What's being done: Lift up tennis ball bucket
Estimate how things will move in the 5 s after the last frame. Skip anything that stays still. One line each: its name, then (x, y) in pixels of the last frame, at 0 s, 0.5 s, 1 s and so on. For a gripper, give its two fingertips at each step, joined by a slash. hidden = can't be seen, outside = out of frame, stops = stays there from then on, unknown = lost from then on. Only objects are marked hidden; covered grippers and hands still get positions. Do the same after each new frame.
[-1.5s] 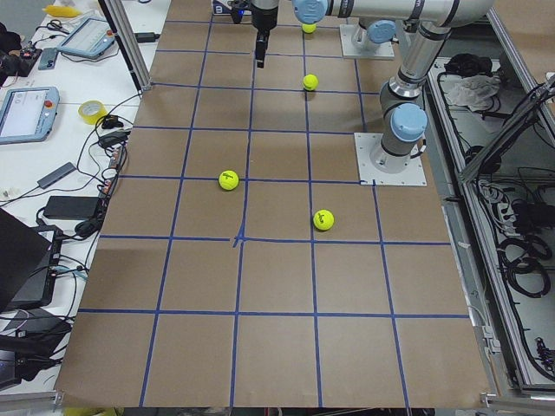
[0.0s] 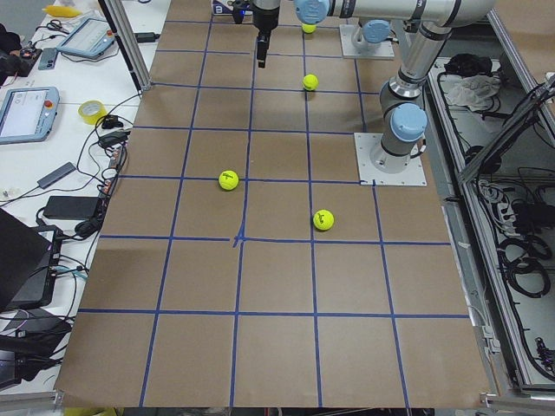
robot's right gripper: outside outside outside outside (221, 3)/outside (220, 6)/outside (217, 10)/outside (214, 16)/(216, 5) (216, 16)/(217, 6) (215, 11)/(215, 2) (209, 9)/outside

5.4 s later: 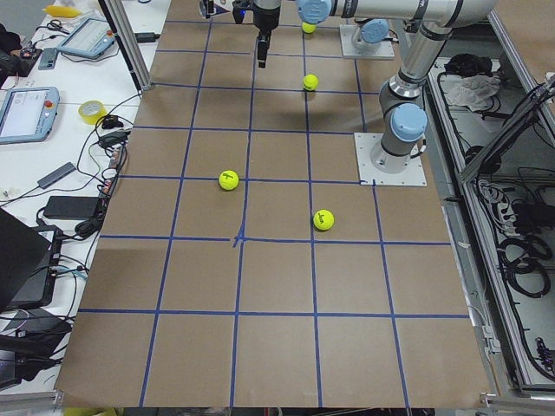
clear tennis ball can with white label: (220, 6) (215, 17) (214, 28) (215, 39) (216, 52) (218, 64) (220, 72) (221, 76) (222, 80) stops
robot's left gripper: (262, 68)/(265, 51) (262, 68)/(265, 51) (262, 68)/(265, 51) (262, 68)/(265, 51) (263, 69)/(266, 52) (262, 71)/(265, 54) (259, 76)/(262, 59) (256, 82)/(258, 64) (244, 95)/(247, 77) (240, 99)/(240, 78) (231, 97)/(229, 74)
robot's right gripper: (209, 19)/(203, 9) (210, 32)/(199, 24) (214, 44)/(199, 38) (220, 54)/(204, 50) (223, 66)/(207, 63) (227, 81)/(211, 77) (229, 87)/(213, 83) (232, 86)/(212, 83) (225, 65)/(205, 59) (228, 28)/(210, 23) outside

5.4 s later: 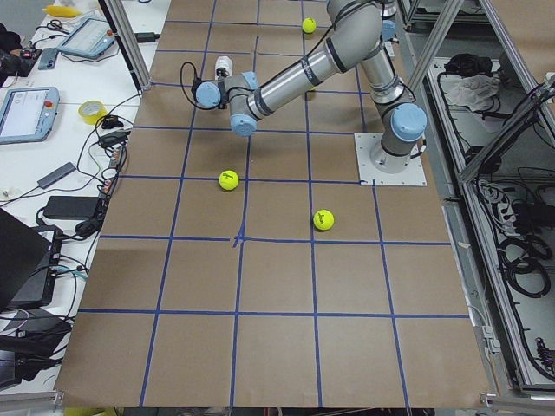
clear tennis ball can with white label: (223, 81) (222, 81) (221, 81) (219, 81) (219, 82) (218, 82) (218, 84) (219, 86) (219, 88) stops
robot's left gripper: (226, 99)/(225, 77) (223, 94)/(222, 74) (225, 88)/(225, 72) (222, 73)/(222, 71) (208, 50)/(208, 49) (214, 53)/(214, 53) (221, 68)/(221, 68) (223, 68)/(223, 68) (223, 70)/(224, 66) (221, 62)/(225, 51) (230, 38)/(236, 23)

